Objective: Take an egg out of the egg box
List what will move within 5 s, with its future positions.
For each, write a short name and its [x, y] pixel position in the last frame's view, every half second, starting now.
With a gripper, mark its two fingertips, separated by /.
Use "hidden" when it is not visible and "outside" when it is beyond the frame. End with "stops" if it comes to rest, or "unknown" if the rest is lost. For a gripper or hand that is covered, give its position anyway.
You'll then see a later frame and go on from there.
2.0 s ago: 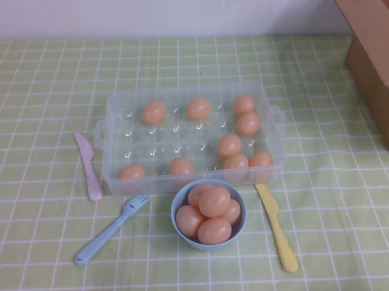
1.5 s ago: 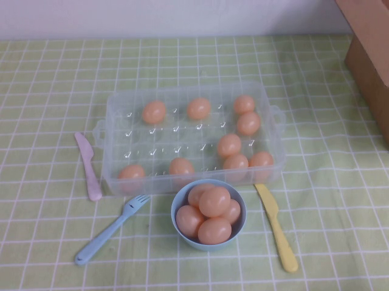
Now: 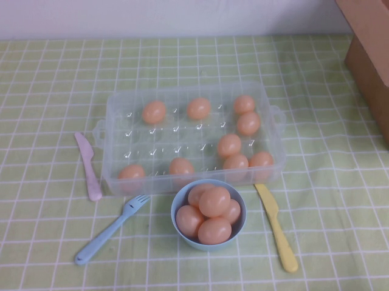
brown egg: [229, 146] [229, 146] [229, 146] [229, 146] [229, 146] [229, 146] [229, 146] [229, 146] [233, 144] [236, 133] hidden
robot's right gripper: outside outside outside outside [315, 115]/[315, 115] [270, 94]/[270, 94] [238, 123]/[243, 121] [219, 151]/[240, 139] [220, 151]/[242, 139] [223, 142]/[242, 131] [222, 157]/[242, 139]

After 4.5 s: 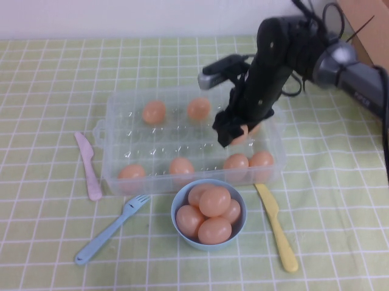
brown egg: [236, 133] hidden hidden [191, 190] [193, 193] [193, 193] [197, 194] [197, 200] [197, 203] [197, 201] [203, 199]
blue bowl: [208, 215] [208, 215] [208, 215] [208, 215] [208, 215] [209, 215] [211, 214] [215, 214] stops
brown egg: [215, 201] [215, 201] [215, 201] [215, 201] [215, 201] [215, 201] [219, 199] [223, 196] [225, 194] [225, 194] [232, 188]
brown egg: [190, 221] [190, 221] [190, 221] [190, 221] [190, 221] [190, 221] [193, 220] [197, 221] stops
brown egg: [215, 231] [215, 231] [215, 231] [215, 231] [215, 231] [215, 231] [217, 231] [222, 231] stops
robot's right gripper: [223, 142]/[242, 131] [222, 157]/[242, 139] [193, 189]/[206, 166] [186, 205]/[196, 181] [189, 209]/[196, 184] [190, 210]/[196, 184] [196, 212]/[199, 186] [195, 219]/[196, 192] [196, 222]/[197, 196] [196, 220]/[197, 194] [197, 217]/[199, 188]

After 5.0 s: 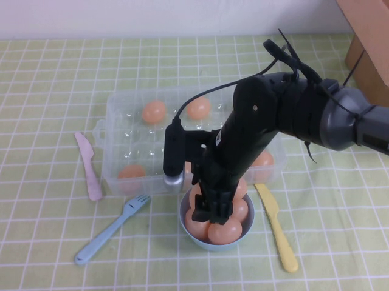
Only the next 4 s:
robot's right gripper: [197, 217]/[199, 188] [187, 205]/[188, 175] [175, 142]/[175, 140] [243, 97]/[244, 97] [300, 104]/[300, 104] [364, 129]/[364, 129] outside outside outside

